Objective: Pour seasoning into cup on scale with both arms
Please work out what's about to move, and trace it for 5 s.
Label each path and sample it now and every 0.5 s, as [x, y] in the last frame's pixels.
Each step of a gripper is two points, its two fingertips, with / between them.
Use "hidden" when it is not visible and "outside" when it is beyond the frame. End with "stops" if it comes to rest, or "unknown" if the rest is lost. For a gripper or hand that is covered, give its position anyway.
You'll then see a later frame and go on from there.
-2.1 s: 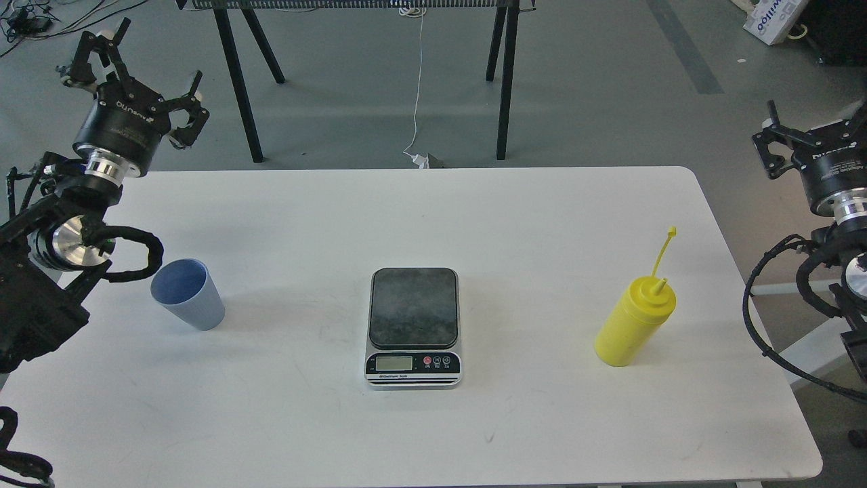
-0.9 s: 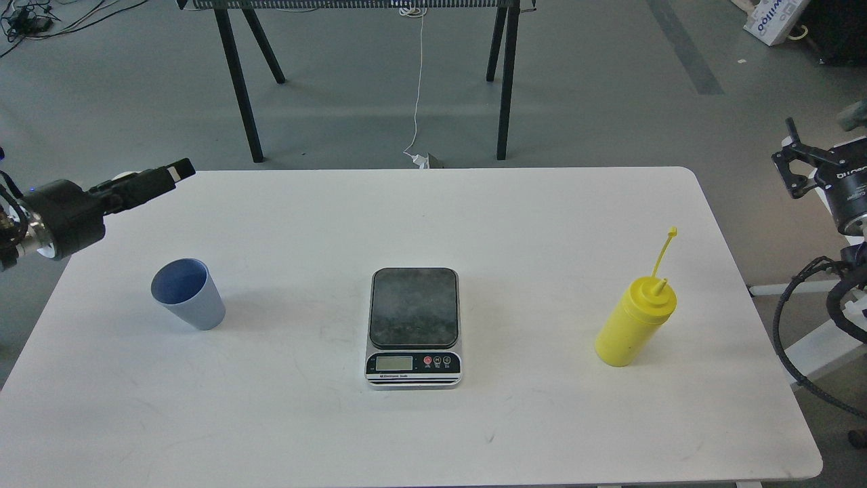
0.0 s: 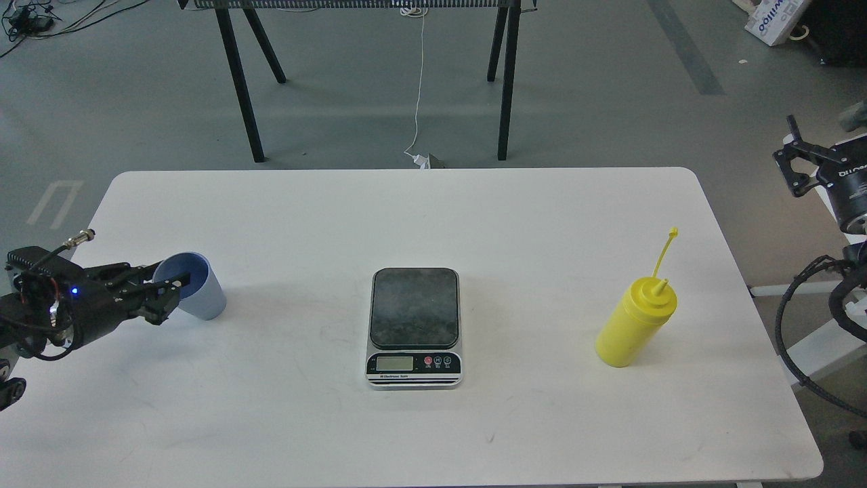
blue plastic cup: [191, 286] [247, 236] [341, 215] [395, 270] [401, 273] stops
robot's left gripper: [185, 279]/[182, 278] [216, 216]/[215, 215] [384, 206]/[383, 203] [404, 264]/[403, 260] [410, 273]/[406, 260] [422, 275]/[412, 244] [460, 216]/[427, 182] outside/[398, 40] outside/[262, 17] outside/[220, 38] outside/[187, 26]
robot's right gripper: outside/[801, 113] outside/[807, 121] outside/[828, 126] outside/[859, 129] outside/[864, 130] outside/[865, 133] outside/[861, 135] outside/[814, 242] [813, 380]/[741, 394] [724, 347]/[661, 366] [668, 326]/[613, 343]

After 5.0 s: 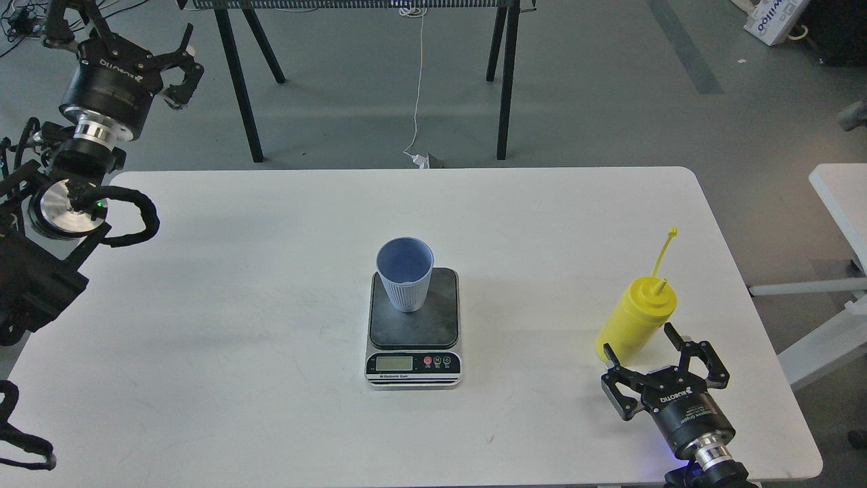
yellow squeeze bottle: [635, 320] [642, 302] [638, 218] [589, 99] [503, 124] [416, 149] [403, 159] [487, 96] [606, 113] [618, 210] [613, 254]
robot's left gripper: outside/[190, 27] outside/[176, 23] outside/[171, 19] outside/[163, 21] [117, 7]/[187, 54] [117, 5]/[187, 53] [114, 4]/[185, 52] outside/[171, 41] outside/[173, 40] outside/[186, 40] outside/[177, 40]
robot's right gripper: [669, 328]/[613, 346] [658, 296]/[618, 308] [670, 187]/[639, 201] [585, 59]/[573, 89] [460, 92]/[472, 110] [389, 162]/[409, 160] [383, 174]/[403, 169] [458, 97]/[474, 109] [607, 81]/[596, 110] [635, 193]/[609, 208] [624, 238]/[597, 245]

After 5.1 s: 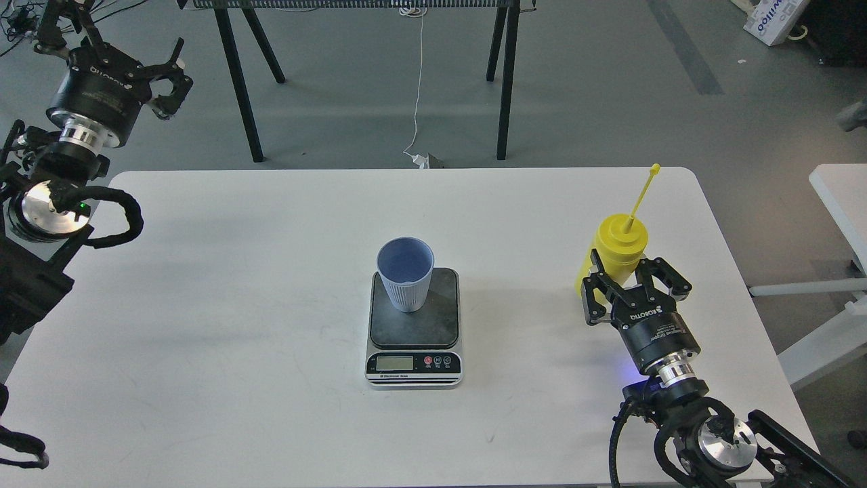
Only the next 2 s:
yellow squeeze bottle: [612, 259] [612, 289] [611, 296] stops
robot's left gripper: outside/[180, 41] outside/[179, 38] outside/[181, 35] outside/[176, 27] outside/[170, 25]
robot's right gripper: [625, 243]/[598, 250] [636, 269]/[593, 281] [653, 281]/[595, 298] [763, 299]/[698, 323] outside/[848, 111]

